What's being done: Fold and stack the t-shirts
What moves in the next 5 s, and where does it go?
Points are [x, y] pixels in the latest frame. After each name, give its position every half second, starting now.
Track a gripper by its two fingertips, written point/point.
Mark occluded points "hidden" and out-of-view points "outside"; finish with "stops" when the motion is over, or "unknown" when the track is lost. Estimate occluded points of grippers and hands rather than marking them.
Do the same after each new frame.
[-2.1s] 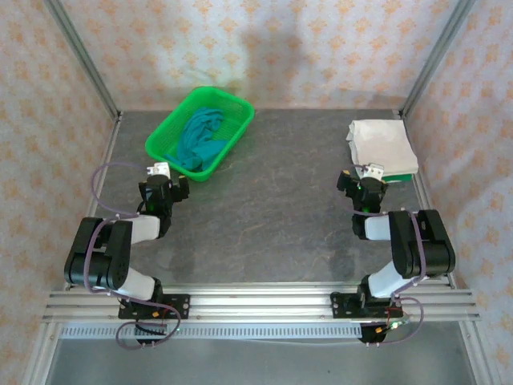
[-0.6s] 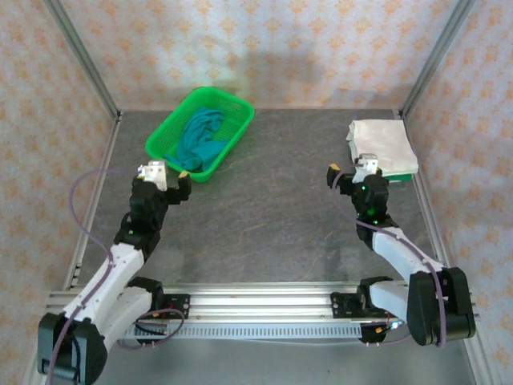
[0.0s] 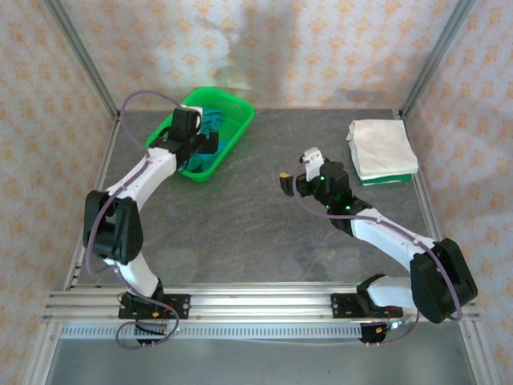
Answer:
green plastic basket: [200, 133] [200, 134] [177, 138] [143, 142] [131, 143] stops
teal t-shirt: [198, 142] [198, 142] [181, 146] [150, 149] [138, 150] [137, 153] [137, 155] [136, 154] [153, 159] [179, 168] [205, 177]
robot's left gripper: [183, 136]/[211, 138] [217, 135]/[240, 142] [215, 147]/[219, 148] [176, 144]/[179, 144] [165, 143]/[169, 143] [137, 142]/[165, 138] [122, 164]/[143, 150] [137, 154]/[137, 154] [122, 82]/[122, 82] [182, 46]/[182, 46] [218, 75]/[254, 75]
robot's right gripper: [285, 174]/[311, 162] [282, 176]/[308, 164] [283, 177]/[308, 165] [281, 179]/[306, 168] [281, 179]/[306, 168] [274, 183]/[299, 169] [231, 202]/[249, 179] [223, 202]/[240, 178] [223, 196]/[242, 173] [227, 198]/[246, 176] [233, 198]/[253, 177]

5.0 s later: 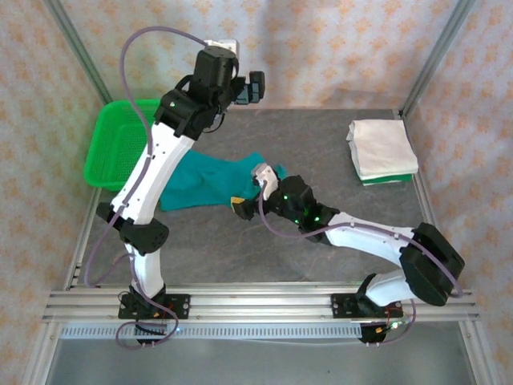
teal t-shirt: [207, 178] [206, 180] [209, 180] [225, 184] [257, 189] [256, 195] [254, 197] stops
robot's left gripper: [219, 77]/[255, 77] [137, 136]/[168, 121] [109, 175]/[137, 153] [126, 172]/[154, 153] [162, 155]/[185, 142] [173, 154]/[187, 144] [166, 151]/[182, 140] [174, 163]/[199, 148] [194, 193]/[211, 179] [205, 188]/[210, 184] [206, 185]/[207, 185]
robot's right gripper: [234, 198]/[254, 177] [219, 186]/[240, 169] [186, 183]/[200, 172] [209, 164]/[209, 163] [239, 153]/[239, 153] [239, 160]/[239, 160] [238, 162]/[238, 161] [246, 168]/[268, 165] [294, 198]/[310, 203] [265, 206]/[280, 207] [282, 210]/[282, 210]

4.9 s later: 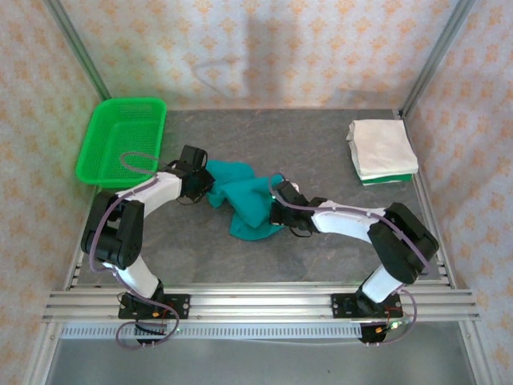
teal t-shirt: [251, 201] [259, 175] [267, 148] [263, 169] [276, 185] [275, 190] [273, 190] [273, 189] [273, 189] [284, 192] [294, 195]
robot's left gripper: [208, 186]/[208, 186] [195, 142]/[195, 142] [162, 101]/[163, 101] [173, 111]/[173, 111] [187, 151]/[188, 151] [208, 160]/[221, 156] [180, 163]/[207, 151] [166, 178]/[192, 163] [166, 183]/[192, 168] [172, 187]/[195, 170] [195, 195]/[214, 175]
robot's right gripper: [277, 213]/[278, 213] [317, 157]/[317, 157] [383, 105]/[383, 105] [371, 114]/[371, 114] [394, 118]/[394, 118] [348, 105]/[352, 105] [317, 117]/[341, 118] [244, 217]/[260, 208] [243, 238]/[243, 237] [284, 184]/[284, 184] [336, 157]/[336, 157]

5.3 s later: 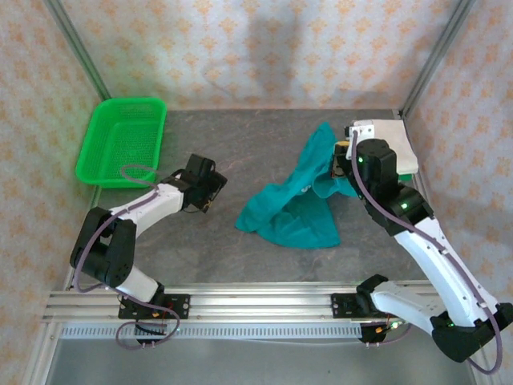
teal t-shirt: [300, 197] [300, 198] [301, 199] [300, 199] [296, 198] [281, 186] [263, 171] [245, 156] [242, 93] [232, 137] [231, 153]
robot's left gripper: [210, 200]/[222, 183] [232, 218]/[239, 207] [235, 229]/[241, 219] [236, 228]/[237, 227] [227, 207]/[227, 207] [169, 152]/[169, 152] [153, 137]/[153, 137] [159, 96]/[159, 96] [130, 46]/[130, 46] [161, 174]/[161, 174] [162, 181]/[162, 181]
robot's right gripper: [341, 144]/[341, 144] [337, 148]/[337, 148] [338, 153]/[338, 153] [339, 154]/[339, 154] [346, 153]/[346, 153] [360, 143]/[360, 143] [349, 126]/[349, 126] [318, 85]/[318, 85] [367, 4]/[367, 4] [311, 148]/[326, 144] [289, 181]/[302, 184]

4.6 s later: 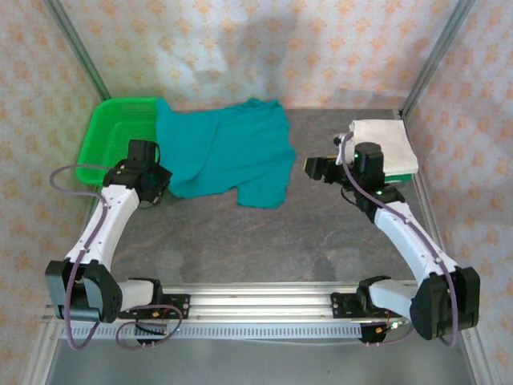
teal t-shirt: [229, 151] [231, 154] [231, 154] [231, 154] [231, 155] [247, 167] [256, 183] [254, 143] [246, 65] [254, 125] [256, 171]
robot's left gripper: [163, 183]/[163, 183] [162, 181]/[162, 181] [162, 181]/[162, 181] [162, 182]/[162, 182] [161, 180]/[161, 180] [142, 147]/[142, 147] [153, 137]/[153, 137] [175, 93]/[175, 93] [129, 31]/[129, 31] [157, 137]/[157, 137] [175, 207]/[175, 207]
robot's right gripper: [307, 160]/[322, 159] [282, 187]/[296, 189] [267, 197]/[281, 198] [269, 204]/[283, 203] [283, 192]/[283, 192] [341, 139]/[341, 139] [352, 131]/[352, 131] [325, 101]/[325, 101] [344, 11]/[344, 11] [332, 133]/[332, 133] [324, 219]/[324, 219]

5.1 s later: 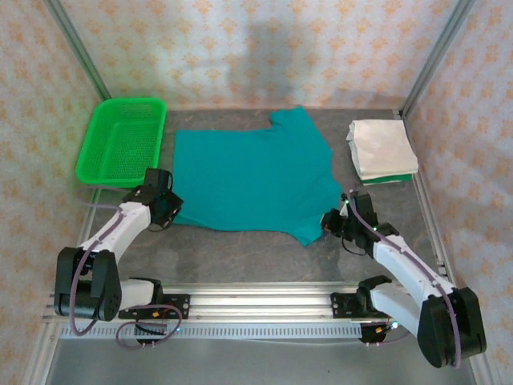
robot's left gripper: [175, 210]/[175, 210] [154, 226]/[173, 204] [172, 198]/[191, 182] [179, 193]/[196, 179] [177, 183]/[197, 168] [164, 181]/[187, 163] [158, 194]/[182, 177] [158, 200]/[182, 183] [152, 230]/[169, 209] [155, 226]/[161, 216] [158, 226]/[162, 219]
robot's right gripper: [324, 221]/[324, 221] [324, 219]/[340, 227] [311, 189]/[325, 192] [303, 184]/[316, 188] [295, 177]/[316, 182] [278, 224]/[295, 222] [277, 237]/[290, 236] [261, 237]/[284, 235] [289, 222]/[314, 227] [288, 227]/[311, 232] [288, 228]/[311, 233]

